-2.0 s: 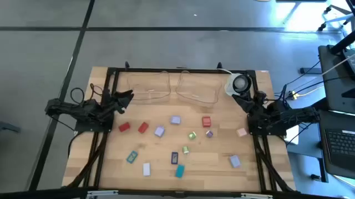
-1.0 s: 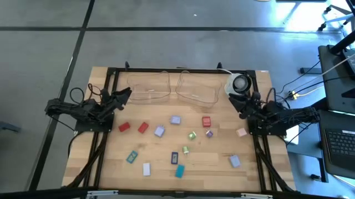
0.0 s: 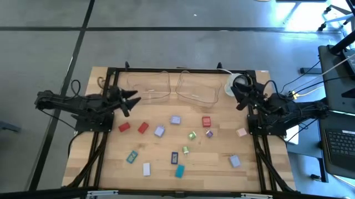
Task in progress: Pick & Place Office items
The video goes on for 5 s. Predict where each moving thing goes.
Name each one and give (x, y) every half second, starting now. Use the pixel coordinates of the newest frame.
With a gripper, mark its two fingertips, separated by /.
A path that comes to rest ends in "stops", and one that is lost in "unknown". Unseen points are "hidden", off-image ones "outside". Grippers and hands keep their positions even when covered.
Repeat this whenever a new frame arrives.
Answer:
red eraser: (124, 127) (124, 127) (124, 127) (124, 127) (124, 127) hidden (137, 121) (159, 95) (169, 76) (164, 70) hidden
robot's left gripper: (139, 93)/(142, 99) (136, 112)/(139, 120) (128, 115)/(132, 123) (124, 120)/(127, 129) (117, 123)/(120, 131) (120, 126)/(122, 131) (133, 123)/(135, 128) (159, 92)/(162, 97) (170, 75)/(173, 80) (159, 73)/(164, 76) (147, 86)/(152, 88)
robot's right gripper: (231, 87)/(234, 83) (229, 83)/(234, 78) (226, 81)/(231, 75) (223, 83)/(229, 76) (221, 86)/(226, 79) (221, 86)/(226, 79) (221, 86)/(225, 79) (216, 88)/(221, 82) (213, 89)/(217, 85) (210, 91)/(215, 86) (209, 91)/(214, 87)

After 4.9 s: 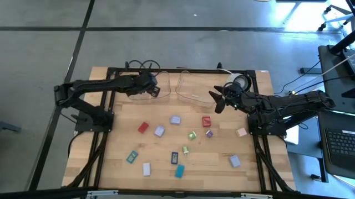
red eraser: (143, 128) (143, 128) (143, 128) (143, 128) (143, 128) (143, 128) (143, 128) (144, 127) (145, 126) (164, 114) (178, 93)
robot's left gripper: (146, 83)/(151, 86) (151, 89)/(156, 91) (154, 91)/(159, 93) (157, 86)/(163, 89) (158, 109)/(161, 116) (138, 118)/(144, 125) (138, 123)/(143, 130) (140, 126)/(145, 133) (143, 126)/(146, 131) (164, 115)/(166, 119) (181, 87)/(183, 94)

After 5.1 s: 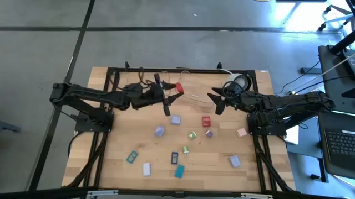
red eraser: (180, 88) (175, 78) (161, 73) (160, 84) hidden hidden (165, 93) stops
robot's left gripper: (181, 85)/(183, 92) (175, 74)/(179, 80) (160, 73)/(164, 76) (156, 82)/(160, 84) (155, 88)/(160, 90) (155, 87)/(161, 90) (159, 80)/(165, 83) (166, 115)/(168, 122) (142, 143)/(147, 147) (128, 157)/(134, 162) (128, 155)/(134, 160)
robot's right gripper: (208, 94)/(212, 88) (208, 93)/(213, 88) (208, 93)/(213, 87) (208, 91)/(213, 86) (208, 91)/(213, 86) (208, 91)/(213, 86) (209, 90)/(214, 85) (209, 90)/(214, 85) (206, 104)/(208, 97) stops

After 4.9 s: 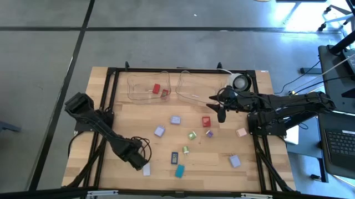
teal eraser: hidden hidden hidden (177, 110) (192, 95) (176, 83) hidden hidden hidden (144, 90) (144, 90)
robot's left gripper: (128, 156)/(134, 161) (129, 156)/(134, 160) (145, 147)/(149, 150) (179, 106)/(183, 110) (194, 94)/(197, 99) (179, 85)/(183, 88) (156, 85)/(160, 88) (144, 89)/(148, 92) (141, 88)/(146, 90) (141, 88)/(147, 90) (149, 82)/(155, 84)
robot's right gripper: (206, 105)/(209, 98) (206, 105)/(209, 98) (206, 105)/(209, 98) (206, 104)/(209, 98) (206, 104)/(209, 99) (207, 103)/(210, 97) (208, 97)/(213, 91) (210, 94)/(215, 89) (210, 94)/(215, 89) (210, 94)/(215, 89) (209, 96)/(213, 93)

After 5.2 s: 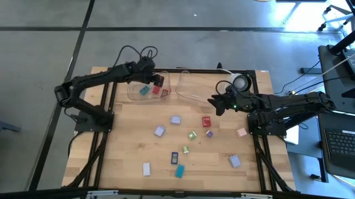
lavender charger plug: (160, 131) (160, 131) (160, 131) (160, 131) hidden hidden (185, 99) (185, 97) (189, 98) (190, 95) (191, 95)
robot's left gripper: (157, 79)/(162, 81) (173, 103)/(177, 108) (166, 121)/(172, 129) (158, 124)/(165, 130) (157, 128)/(164, 132) (175, 120)/(180, 124) (185, 93)/(189, 100) (188, 93)/(190, 102) (192, 92)/(193, 103) (192, 90)/(193, 101) (192, 89)/(193, 99)
robot's right gripper: (208, 100)/(212, 96) (208, 101)/(212, 97) (208, 104)/(211, 99) (208, 104)/(212, 99) (208, 104)/(212, 99) (208, 104)/(212, 99) (205, 104)/(207, 99) (204, 96)/(205, 95) (198, 98)/(195, 96) (197, 95)/(194, 93) (196, 94)/(192, 93)

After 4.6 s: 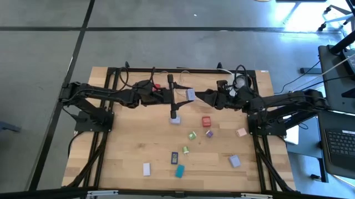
lavender charger plug: (190, 95) (191, 95) (192, 94) (192, 93) (192, 92) (192, 90) (191, 87) (192, 85) (196, 85) (201, 85) hidden
robot's left gripper: (192, 90)/(193, 100) (193, 89)/(194, 100) (194, 88)/(194, 98) (194, 88)/(194, 99) (194, 86)/(194, 97) (193, 85)/(194, 96) (193, 83)/(194, 95) (184, 77)/(189, 88) (179, 78)/(185, 87) (176, 78)/(183, 85) (173, 81)/(179, 88)
robot's right gripper: (196, 95)/(193, 93) (196, 94)/(192, 93) (196, 94)/(192, 92) (195, 95)/(191, 93) (195, 94)/(192, 92) (194, 93)/(192, 92) (194, 90)/(192, 89) (193, 83)/(193, 83) (197, 83)/(201, 83) (200, 85)/(206, 86) (194, 86)/(201, 84)

